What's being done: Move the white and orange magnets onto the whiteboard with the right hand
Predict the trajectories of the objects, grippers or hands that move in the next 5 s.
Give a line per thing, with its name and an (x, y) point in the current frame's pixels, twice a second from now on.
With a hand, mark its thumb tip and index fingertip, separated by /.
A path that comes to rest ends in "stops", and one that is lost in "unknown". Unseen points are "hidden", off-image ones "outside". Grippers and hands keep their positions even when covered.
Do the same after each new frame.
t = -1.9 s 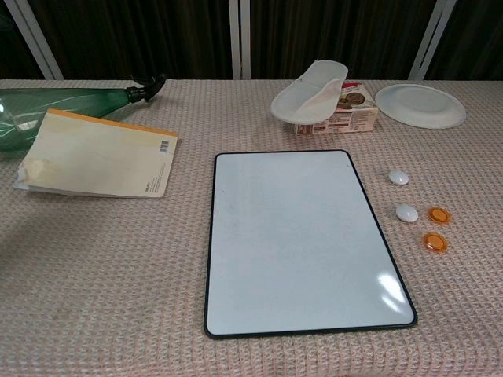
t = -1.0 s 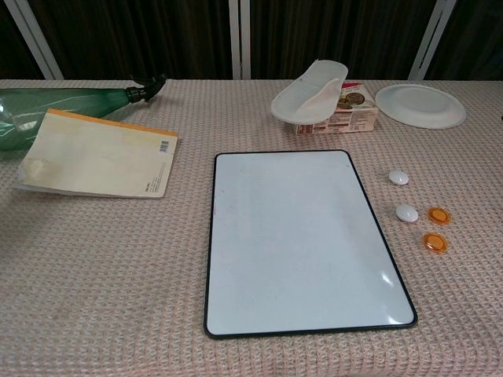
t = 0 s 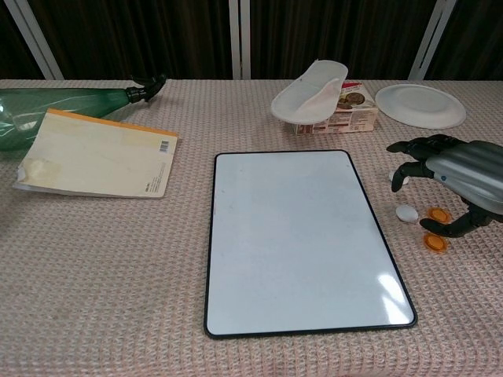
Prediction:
white round magnet: (406, 213) (404, 211) (375, 195) (310, 195) (284, 195) stops
white round magnet: (398, 177) (398, 177) (398, 177) hidden (398, 177) (398, 177) (398, 177) (398, 176) (385, 166) (336, 183) (314, 191)
five-fingered robot hand: (421, 222)/(395, 189) (411, 223)/(394, 203) (381, 208)/(365, 184) (319, 202)/(292, 168) (352, 180)/(322, 138) (409, 179)/(385, 141) (413, 188)/(396, 161) (402, 187)/(391, 167) (387, 177)/(377, 158) (338, 194)/(326, 175) (317, 203)/(306, 185)

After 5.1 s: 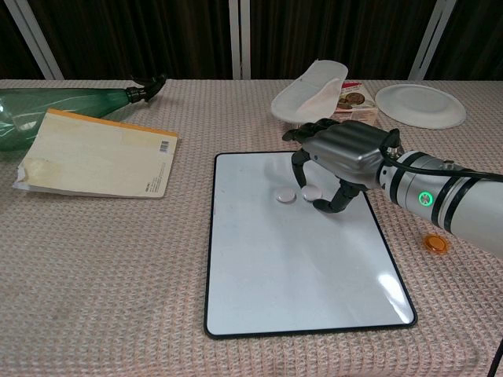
orange round magnet: hidden hidden hidden hidden hidden hidden (439, 215) (439, 215) (439, 215) (437, 214) (359, 205)
five-fingered robot hand: (314, 203)/(303, 186) (310, 203)/(297, 187) (306, 203)/(294, 188) (306, 204)/(292, 188) (311, 205)/(289, 179) (356, 205)/(329, 170) (461, 205)/(430, 165) (456, 228)/(431, 193) (446, 226)/(432, 203) (443, 225)/(431, 203) (367, 216)/(351, 195)

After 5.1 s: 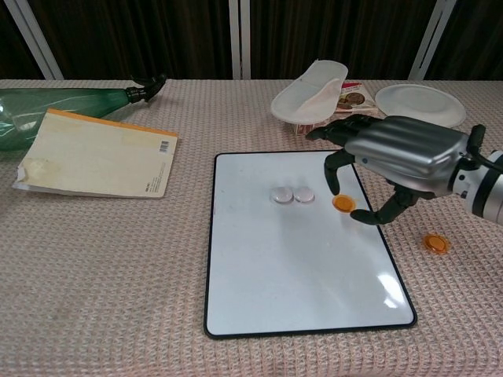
orange round magnet: (343, 203) (291, 225) (284, 232) stops
orange round magnet: (436, 243) (436, 243) (436, 243) (436, 243) (436, 243) (436, 243) (436, 243) (404, 236) (353, 226) (316, 229) (314, 232)
five-fingered robot hand: (352, 214)/(336, 193) (299, 236)/(282, 216) (303, 235)/(268, 202) (374, 236)/(339, 199) (454, 252)/(425, 220) (445, 260)/(421, 234) (443, 255)/(425, 232) (411, 248)/(394, 226) (360, 237)/(344, 216) (322, 240)/(307, 220) (320, 244)/(304, 223)

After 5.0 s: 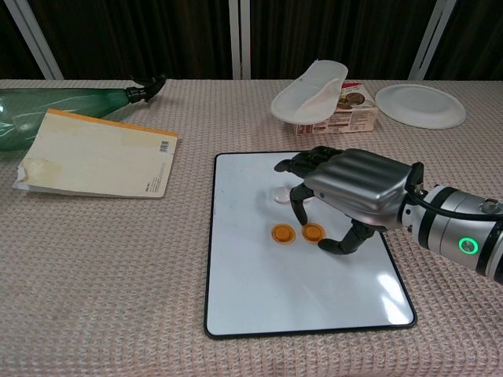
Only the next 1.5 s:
orange round magnet: (314, 232) (307, 232) (303, 233) (303, 233)
five-fingered robot hand: (320, 244)/(304, 223) (314, 243)/(298, 224) (309, 243)/(293, 225) (311, 244)/(281, 214)

